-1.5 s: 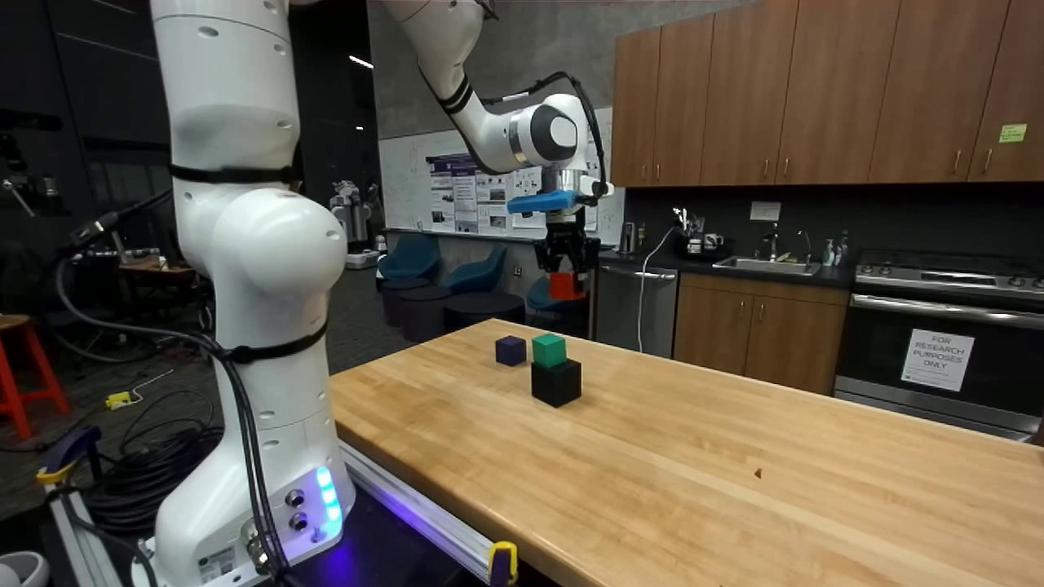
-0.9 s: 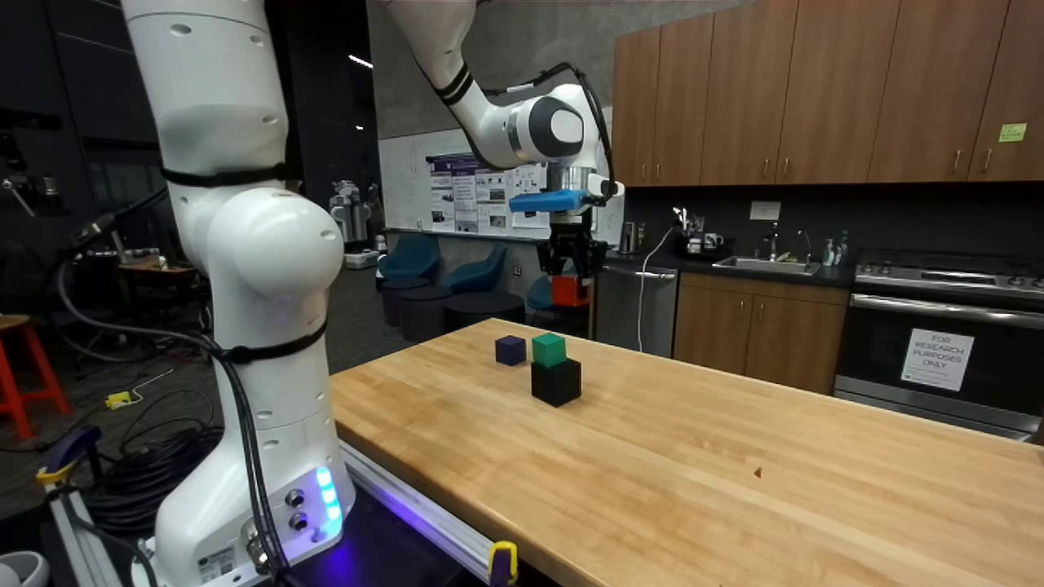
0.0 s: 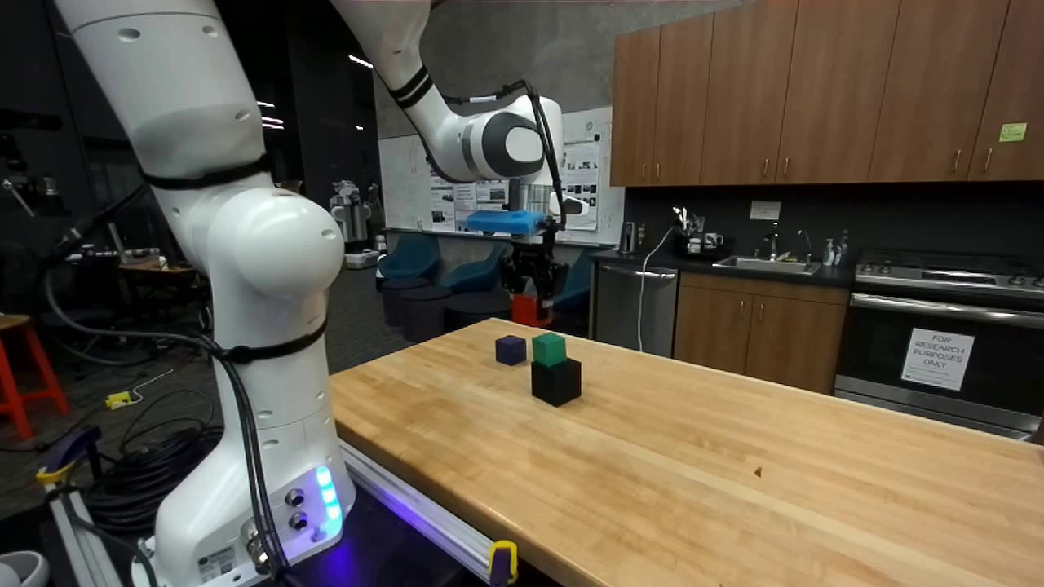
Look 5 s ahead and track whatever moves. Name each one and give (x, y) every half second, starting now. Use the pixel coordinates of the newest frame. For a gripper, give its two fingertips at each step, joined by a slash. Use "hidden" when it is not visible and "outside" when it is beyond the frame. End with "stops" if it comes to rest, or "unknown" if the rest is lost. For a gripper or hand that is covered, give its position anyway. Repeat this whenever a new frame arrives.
red cube: (530, 308) (527, 310) (524, 311) (534, 312) (543, 314) (546, 319) (543, 328) (539, 322) (537, 316) (546, 308) (550, 313)
gripper: (541, 322)/(520, 316) (533, 324)/(512, 319) (535, 323)/(514, 318) (547, 322)/(525, 318) (555, 323)/(534, 319) (557, 329)/(535, 325) (554, 339)/(532, 335) (551, 338)/(528, 334) (548, 325)/(526, 321) (559, 315)/(537, 312) (566, 320)/(544, 317)

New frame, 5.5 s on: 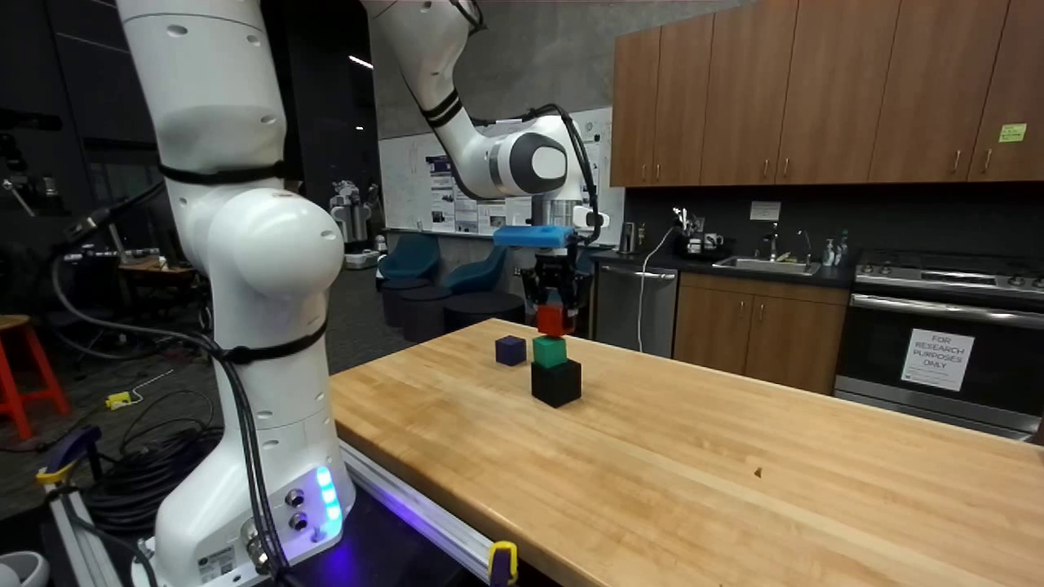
gripper: (567, 330)/(544, 326) (560, 336)/(537, 331) (557, 337)/(535, 332) (561, 334)/(530, 328) (565, 323)/(526, 316) (564, 300)/(525, 296) (541, 292)/(503, 288) (504, 312)/(466, 308) (481, 330)/(446, 325) (472, 339)/(441, 333) (482, 336)/(451, 331)

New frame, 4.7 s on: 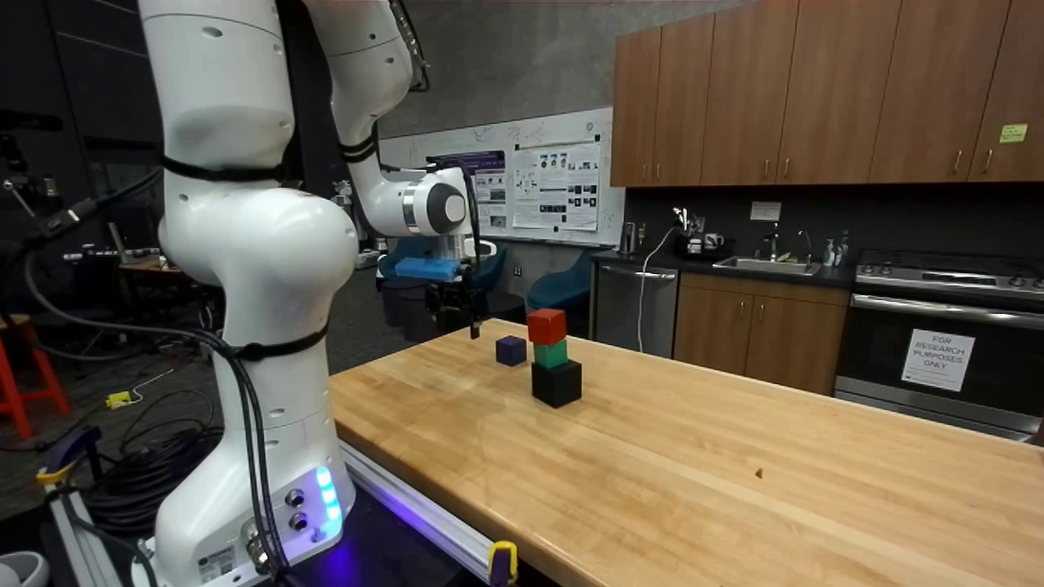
dark blue cube: (511, 351) (511, 351) (511, 351) (511, 351) (511, 351) (511, 351) (511, 349) (513, 340) (515, 330) (518, 304) (524, 278)
gripper: (474, 338)/(443, 333) (486, 334)/(456, 331) (503, 331)/(473, 329) (518, 336)/(489, 334) (522, 341)/(491, 339) (523, 345)/(492, 343) (521, 350)/(493, 348) (517, 352)/(499, 350) (521, 338)/(502, 337) (525, 306)/(505, 306) (533, 281)/(511, 281)

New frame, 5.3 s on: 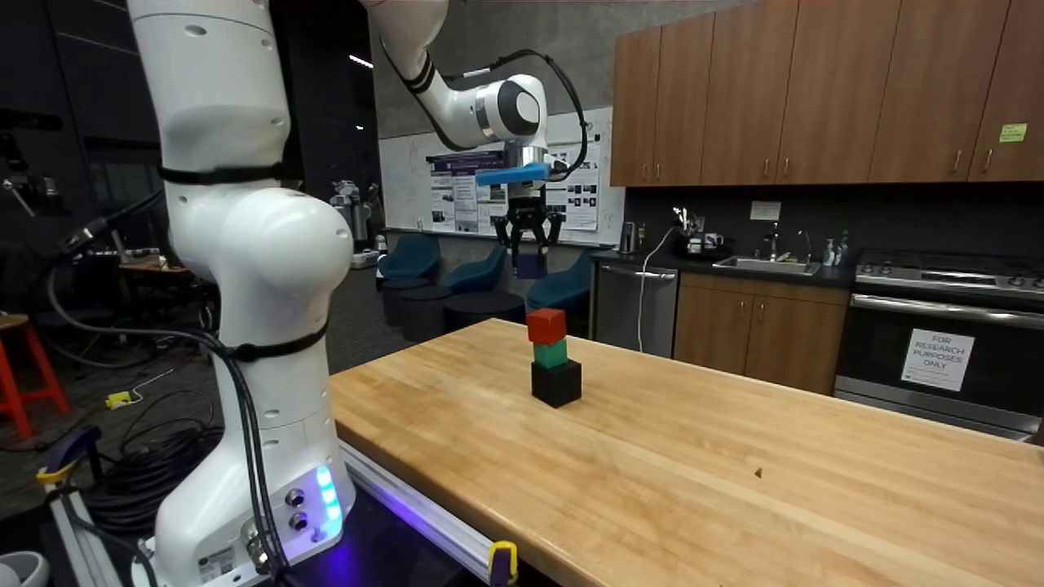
dark blue cube: (530, 264) (540, 260) (545, 269) (542, 273) (539, 278) (537, 283) (534, 294) stops
gripper: (540, 268)/(517, 269) (550, 263)/(526, 263) (556, 273)/(531, 273) (557, 276)/(532, 276) (553, 281)/(528, 280) (547, 287)/(521, 285) (543, 297)/(518, 296) stops

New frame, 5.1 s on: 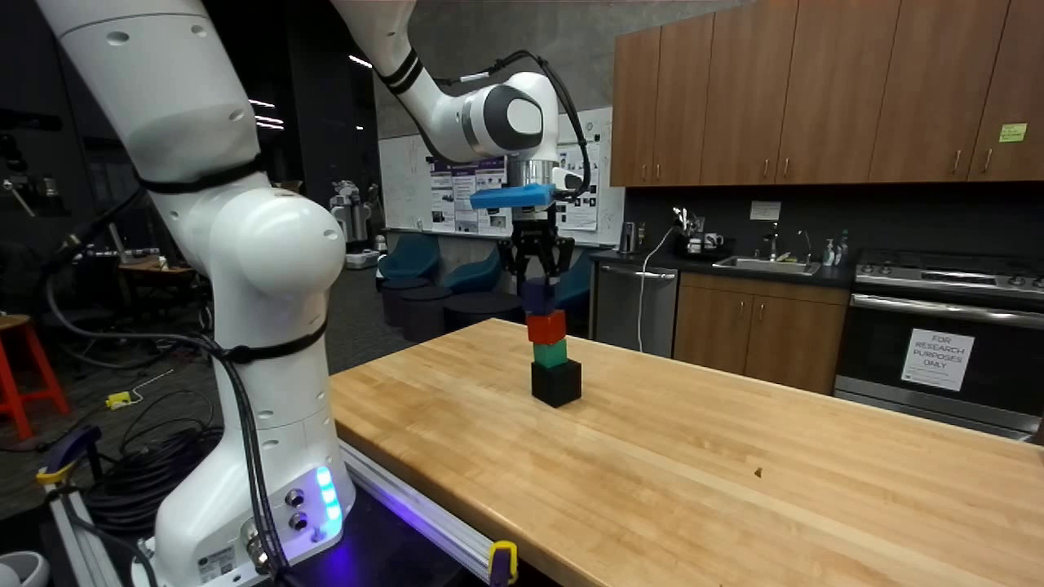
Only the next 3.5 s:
gripper: (548, 300)/(524, 298) (548, 303)/(523, 301) (552, 301)/(523, 299) (561, 295)/(518, 293) (566, 286)/(524, 284) (570, 276)/(527, 276) (568, 264)/(525, 265) (570, 249)/(527, 250)

